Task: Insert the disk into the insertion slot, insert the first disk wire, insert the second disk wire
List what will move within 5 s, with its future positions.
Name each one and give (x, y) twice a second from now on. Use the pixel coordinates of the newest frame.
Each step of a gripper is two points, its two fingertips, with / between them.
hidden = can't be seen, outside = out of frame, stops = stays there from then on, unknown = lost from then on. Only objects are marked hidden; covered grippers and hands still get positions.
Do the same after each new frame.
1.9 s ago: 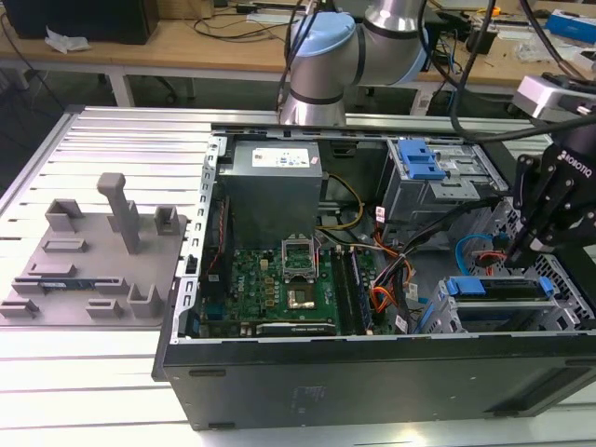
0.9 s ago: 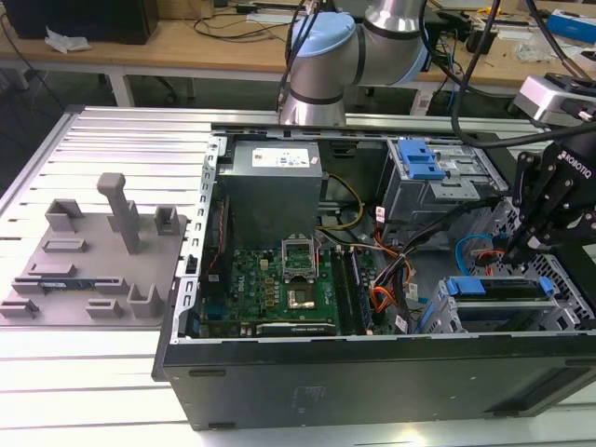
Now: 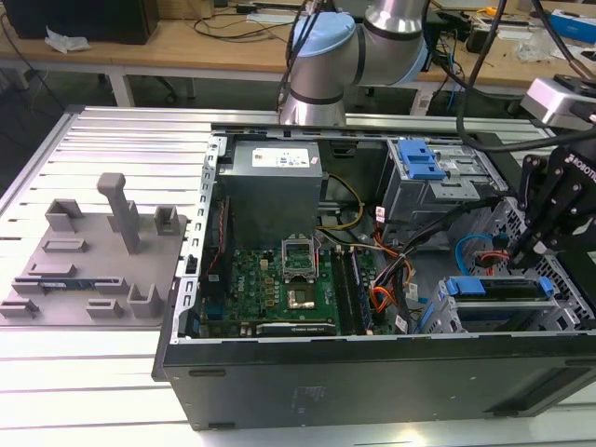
gripper: (521, 257)/(524, 262) (526, 264)/(529, 268) (528, 266)/(531, 271) (528, 267)/(531, 271) (527, 267)/(530, 272) (527, 268)/(530, 273) (531, 268)/(534, 273) (528, 268)/(532, 273) stops

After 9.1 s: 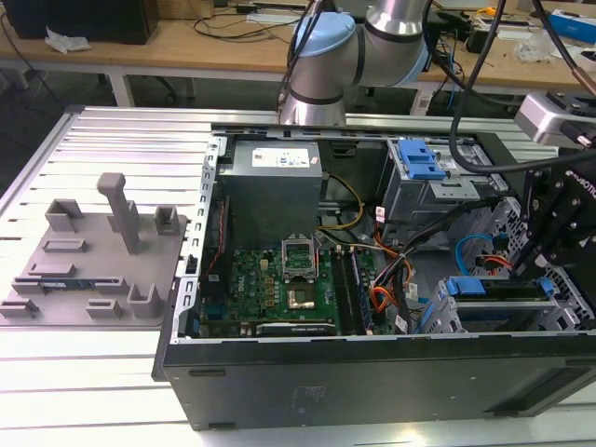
gripper: (525, 270)/(528, 275) (525, 271)/(528, 275) (524, 271)/(527, 276) (523, 273)/(526, 278) (521, 275)/(524, 280) (516, 273)/(525, 287) (519, 264)/(531, 284) (533, 246)/(547, 265) stops

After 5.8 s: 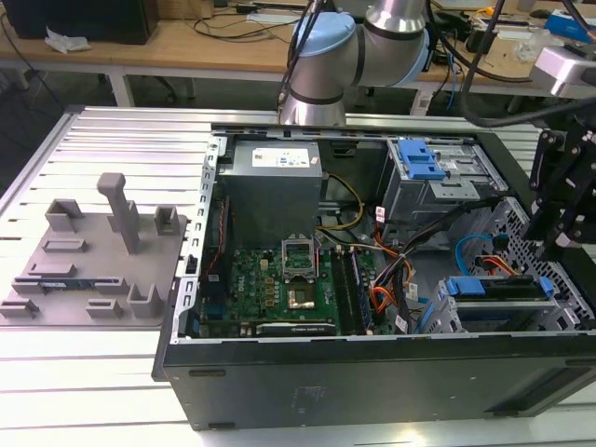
gripper: (533, 238)/(547, 256) (532, 219)/(547, 235) (526, 218)/(541, 234) (525, 220)/(541, 236) (514, 222)/(531, 238) (492, 227)/(508, 243) (491, 230)/(508, 246) (494, 233)/(512, 248) (489, 226)/(506, 240) (488, 230)/(506, 244) (489, 232)/(507, 245)

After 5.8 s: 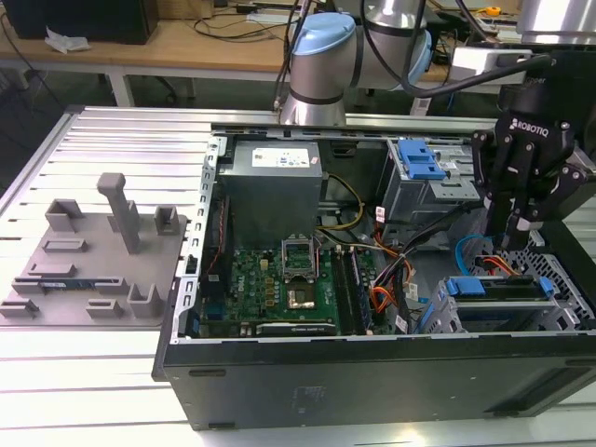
black data connector with blue cable: (499, 241) (498, 242) (497, 243) (496, 244) (495, 244) (495, 244) (498, 246) (498, 247) (493, 246) (488, 243) (485, 239)
gripper: (494, 235)/(512, 248) (492, 235)/(510, 248) (494, 237)/(507, 246) (496, 239)/(504, 245) (497, 240)/(503, 245) (499, 241)/(503, 244) (502, 240)/(506, 243) (502, 244)/(506, 247) (495, 244)/(499, 247) (493, 242)/(496, 245) (487, 234)/(490, 238)

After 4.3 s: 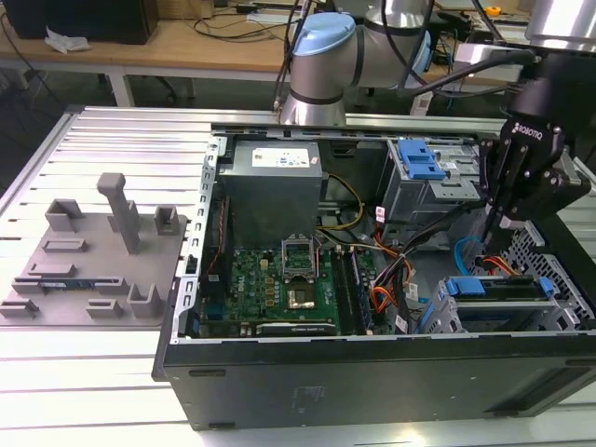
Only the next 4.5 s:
black data connector with blue cable: (490, 245) (486, 241) (487, 237) (493, 233) (495, 234) (499, 240) (502, 248) (501, 251) (502, 255) (501, 257)
gripper: (492, 244)/(495, 247) (490, 238)/(493, 241) (483, 229)/(486, 232) (494, 229)/(497, 233) (498, 230)/(500, 234) (502, 237)/(505, 242) (509, 252)/(512, 257) (507, 253)/(510, 258) (508, 258)/(511, 262) (507, 258)/(509, 263)

